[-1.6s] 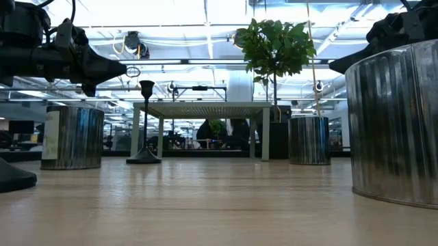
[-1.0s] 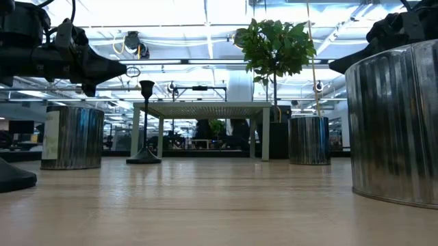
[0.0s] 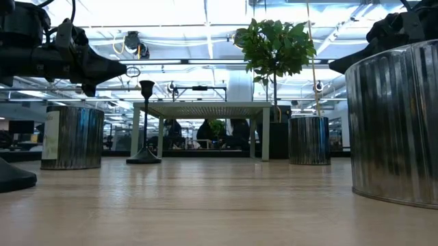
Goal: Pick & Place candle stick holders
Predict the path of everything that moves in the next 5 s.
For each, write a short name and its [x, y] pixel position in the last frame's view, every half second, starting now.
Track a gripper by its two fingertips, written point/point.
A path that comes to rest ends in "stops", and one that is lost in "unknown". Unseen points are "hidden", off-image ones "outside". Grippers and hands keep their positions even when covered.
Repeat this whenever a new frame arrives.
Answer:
black candlestick holder: [145, 124] [145, 124] [145, 124] [145, 124] [145, 124] [145, 124] [158, 94] [177, 40] [178, 61] [174, 80] [175, 82]
robot's left gripper: [127, 70]/[126, 69] [127, 67]/[127, 65] [127, 53]/[126, 51] [132, 98]/[130, 92] [145, 106]/[143, 100] [158, 113]/[160, 111] [170, 79]/[170, 79] [188, 14]/[189, 14] [184, 56]/[184, 56] [181, 79]/[181, 78] [180, 80]/[182, 78]
robot's right gripper: [332, 71]/[332, 71] [329, 58]/[329, 58] [327, 64]/[325, 68] [325, 47]/[320, 59] [323, 44]/[318, 53] [314, 53]/[314, 57] [310, 64]/[310, 71] [309, 73]/[308, 81] [307, 78]/[306, 87] [305, 86]/[305, 93] [304, 89]/[304, 96]

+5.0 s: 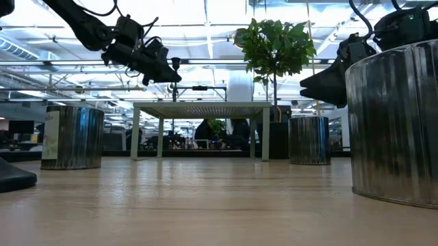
black candlestick holder: hidden hidden hidden hidden hidden hidden hidden [339, 90] [316, 41] [266, 25] [249, 57]
robot's left gripper: [180, 80]/[182, 78] [179, 82]/[182, 79] [173, 75]/[176, 72] [166, 63]/[168, 60] [167, 57]/[168, 52] [169, 55]/[170, 50] [169, 56]/[170, 51] [169, 56]/[170, 51] [168, 56]/[170, 51] [172, 52]/[173, 47] [176, 47]/[175, 41]
robot's right gripper: [304, 89]/[304, 96] [310, 80]/[306, 84] [326, 49]/[318, 56] [383, 36]/[351, 53] [382, 47]/[346, 63] [405, 34]/[359, 52] [398, 91]/[361, 104] [375, 110]/[368, 112] [316, 33]/[315, 33] [253, 19]/[253, 19] [236, 56]/[236, 56]

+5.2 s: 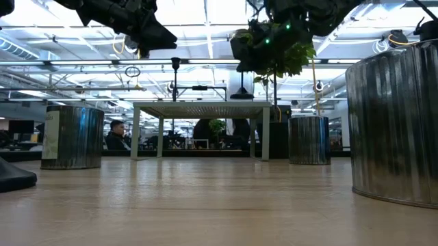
black candlestick holder: [242, 69] [241, 80] stops
black candlestick holder: [1, 106] [1, 106] [1, 106] [1, 106] [1, 106] [1, 106] [1, 106] [1, 106] [33, 91] [112, 53] [176, 33]
robot's left gripper: [176, 46]/[176, 40] [178, 43]/[177, 36] [177, 44]/[176, 38] [172, 51]/[169, 46] [154, 50]/[152, 45] [101, 66]/[94, 60] [46, 87]/[17, 76] [21, 81]/outside [31, 91]/outside [70, 40]/[67, 39] [199, 20]/[199, 20]
robot's right gripper: [239, 68]/[240, 68] [238, 86]/[239, 87] [239, 89]/[241, 89] [237, 88]/[244, 88] [240, 87]/[250, 86] [239, 89]/[248, 89] [243, 91]/[251, 90] [235, 81]/[243, 81] [233, 79]/[241, 79] [234, 79]/[240, 79] [248, 84]/[253, 82]

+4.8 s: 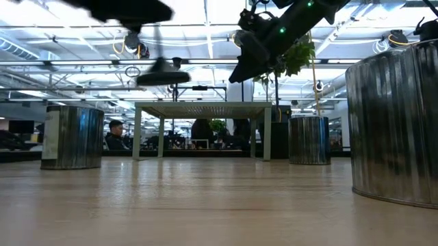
black candlestick holder: [159, 31] [203, 37] [208, 59] [207, 73] [206, 76] [206, 77] stops
robot's left gripper: [172, 17]/[170, 16] [216, 31]/[216, 31] [212, 60]/[213, 59] [212, 75]/[212, 75] [211, 76]/[211, 76] [209, 77]/[210, 77] [210, 78]/[212, 77] [209, 79]/[211, 78] [207, 81]/[213, 80] [199, 85]/[205, 85] [204, 104]/[205, 104]
robot's right gripper: [234, 79]/[240, 79] [274, 87]/[279, 84] [277, 92]/[283, 90] stops

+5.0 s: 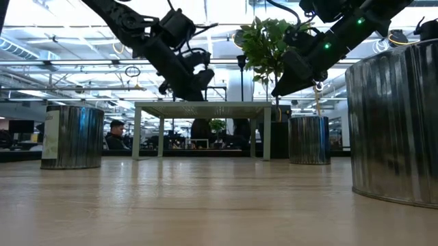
ribbed metal can with label: [73, 137] [73, 137] [73, 137] [73, 137] [73, 137] [73, 137] [73, 137] [74, 137] [100, 114] [159, 63] [159, 82]
robot's left gripper: [204, 104]/[205, 104] [204, 105]/[205, 105] [208, 85]/[208, 84] [168, 61]/[170, 57] [108, 66]/[106, 55] [82, 102]/[78, 97] [75, 115]/[72, 114] [73, 116]/[71, 116] [91, 106]/[91, 106] [159, 43]/[159, 43] [164, 66]/[164, 66]
robot's right gripper: [275, 91]/[281, 91] [275, 91]/[281, 91] [274, 93]/[278, 95] [275, 90]/[277, 92] [273, 88]/[277, 91] [274, 88]/[276, 91] [270, 83]/[271, 85] [266, 78]/[268, 80] stops

